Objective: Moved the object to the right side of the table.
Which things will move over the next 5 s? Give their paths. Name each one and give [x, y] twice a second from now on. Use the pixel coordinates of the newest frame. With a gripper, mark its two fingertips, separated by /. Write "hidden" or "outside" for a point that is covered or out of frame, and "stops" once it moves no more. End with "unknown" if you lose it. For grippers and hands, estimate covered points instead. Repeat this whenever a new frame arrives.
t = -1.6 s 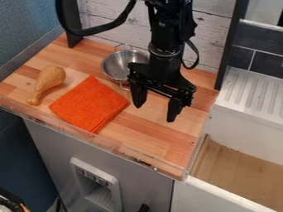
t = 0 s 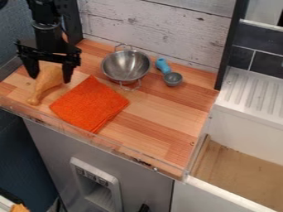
toy chicken drumstick: [47, 82] [47, 82] [47, 82] [46, 79] [44, 75] [77, 80] [109, 85] [142, 90] [155, 99] [164, 110] [169, 117]
black robot gripper: [34, 78]/[67, 82] [29, 85]/[60, 89] [24, 92]/[54, 96] [31, 93]/[54, 96] [36, 92]/[50, 93] [67, 98]/[82, 100] [98, 103]/[114, 107] [129, 109]/[146, 113] [139, 117]/[161, 124] [144, 126]/[171, 137] [148, 131]/[178, 144]

